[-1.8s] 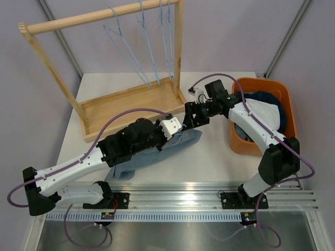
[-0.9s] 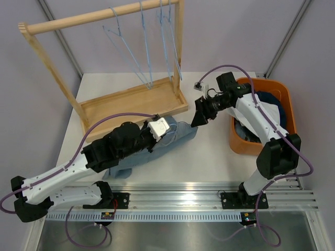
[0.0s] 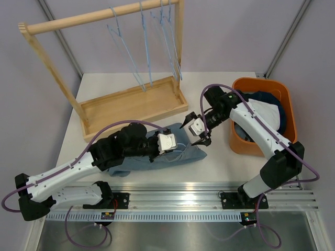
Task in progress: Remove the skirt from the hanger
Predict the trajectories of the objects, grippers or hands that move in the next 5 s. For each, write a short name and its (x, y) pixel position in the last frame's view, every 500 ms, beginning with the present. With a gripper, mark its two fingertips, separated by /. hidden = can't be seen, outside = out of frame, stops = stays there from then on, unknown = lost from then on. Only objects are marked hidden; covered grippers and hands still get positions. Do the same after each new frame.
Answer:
light blue wire hanger: (173, 149) (172, 149) (172, 148) (169, 143) (169, 136) (176, 120) (185, 106) (190, 96) (193, 97) (197, 100) (191, 99)
robot's left gripper: (173, 150)/(173, 150) (169, 149)/(169, 149) (167, 148)/(167, 148) (159, 145)/(159, 145) (155, 143)/(155, 143) (166, 128)/(166, 128) (176, 110)/(176, 110) (179, 100)/(179, 100) (181, 98)/(181, 98) (186, 99)/(186, 99) (178, 97)/(178, 97)
robot's right gripper: (191, 144)/(180, 129) (190, 154)/(178, 143) (188, 151)/(187, 150) (199, 144)/(199, 144) (204, 138)/(204, 138) (208, 129)/(208, 129) (201, 142)/(201, 142) (200, 140)/(201, 130) (198, 121)/(202, 113) (184, 122)/(189, 118) (185, 130)/(190, 126)

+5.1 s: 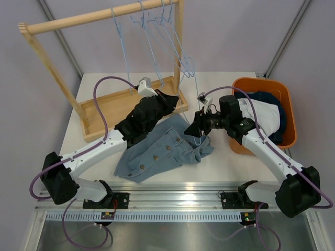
light blue wire hanger: (189, 98) (187, 108) (183, 115) (181, 120) (172, 118) (159, 94) (149, 68) (144, 50) (141, 42) (139, 44) (141, 45)
robot's left gripper: (177, 97)/(177, 97) (173, 101)/(173, 101) (163, 112)/(165, 110) (150, 120)/(159, 114) (124, 131)/(140, 130) (105, 130)/(125, 129) (105, 130)/(125, 129) (105, 130)/(125, 128) (108, 130)/(128, 128) (110, 130)/(129, 128) (116, 131)/(136, 131)
robot's right gripper: (185, 132)/(189, 128) (185, 134)/(185, 134) (185, 140)/(185, 140) (183, 141)/(183, 141) (175, 146)/(175, 146) (163, 122)/(163, 122) (148, 94)/(148, 94) (143, 74)/(143, 74) (135, 64)/(135, 64) (135, 69)/(134, 69) (156, 94)/(152, 82)

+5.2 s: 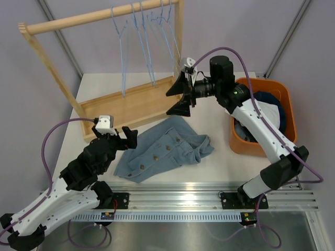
blue denim skirt: (161, 149) (161, 149) (163, 149) (168, 145) (188, 125) (228, 94) (267, 77) (289, 82) (274, 95) (257, 109) (256, 111)
robot's right gripper: (166, 111)/(166, 94) (173, 152)/(180, 138) (173, 154)/(183, 143) (183, 142)/(184, 141) (203, 109)/(204, 107) (246, 69)/(248, 68) (300, 40)/(303, 39) outside (287, 70)/(289, 70) (254, 109)/(255, 110) (254, 110)/(256, 110)

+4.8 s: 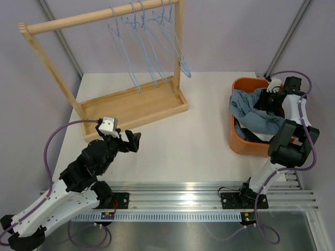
robot's right gripper: (253, 110)/(255, 110) (256, 108)/(268, 107) (268, 87)/(290, 83) (267, 88)/(288, 91) (268, 90)/(288, 96) (266, 96)/(286, 102) stops

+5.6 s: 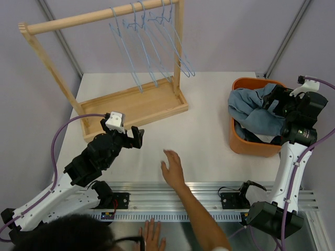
light blue wire hanger: (141, 46) (147, 45) (153, 44) (159, 43) (165, 43) (171, 42) (177, 41) (183, 40) (189, 39) (195, 38) (201, 37)
orange plastic basket: (263, 117) (255, 120) (247, 122) (240, 125) (232, 127) (224, 130) (217, 133) (209, 135) (201, 138) (194, 140) (186, 143)
wooden clothes rack: (116, 73) (121, 72) (126, 72) (131, 71) (136, 70) (141, 69) (146, 69) (151, 68) (156, 67) (161, 66) (166, 65)

